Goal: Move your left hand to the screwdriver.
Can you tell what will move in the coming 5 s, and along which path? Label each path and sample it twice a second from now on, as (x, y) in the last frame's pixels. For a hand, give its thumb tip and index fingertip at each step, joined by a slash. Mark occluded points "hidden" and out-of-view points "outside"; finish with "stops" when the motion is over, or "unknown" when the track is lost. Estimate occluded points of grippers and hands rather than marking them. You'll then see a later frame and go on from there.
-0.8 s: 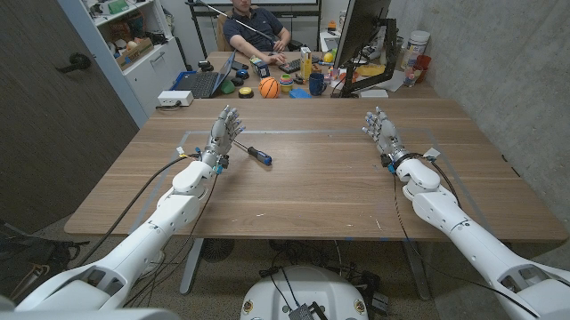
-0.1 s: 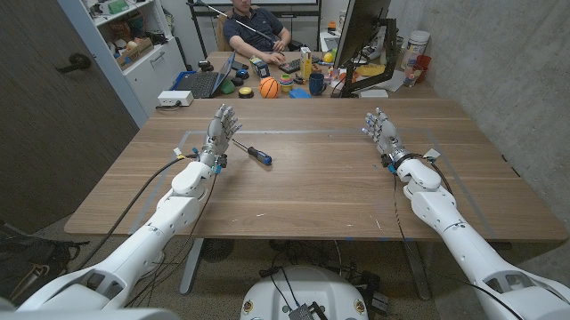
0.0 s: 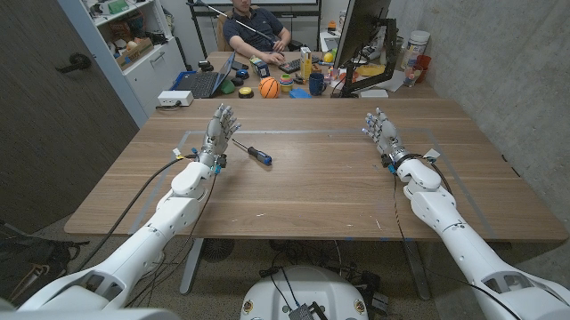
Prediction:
left robot hand: (240, 124)/(230, 106) (231, 120)/(218, 101) (221, 109)/(210, 90) (225, 90)/(212, 73) (232, 76)/(216, 61) (246, 85)/(231, 66) (260, 94)/(246, 71) (272, 104)/(259, 77) (273, 117)/(262, 90) (271, 126)/(265, 101) (269, 135)/(266, 114)

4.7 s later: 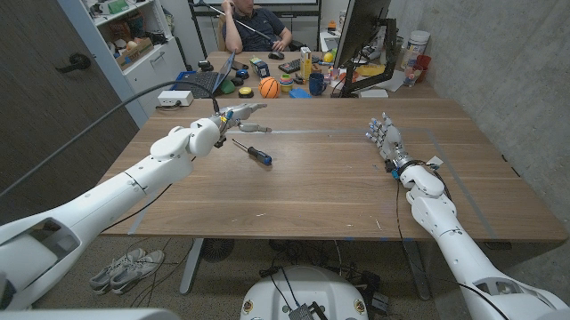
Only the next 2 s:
left robot hand: (271, 130)/(266, 106) (267, 138)/(266, 119) (264, 147)/(266, 132) stops

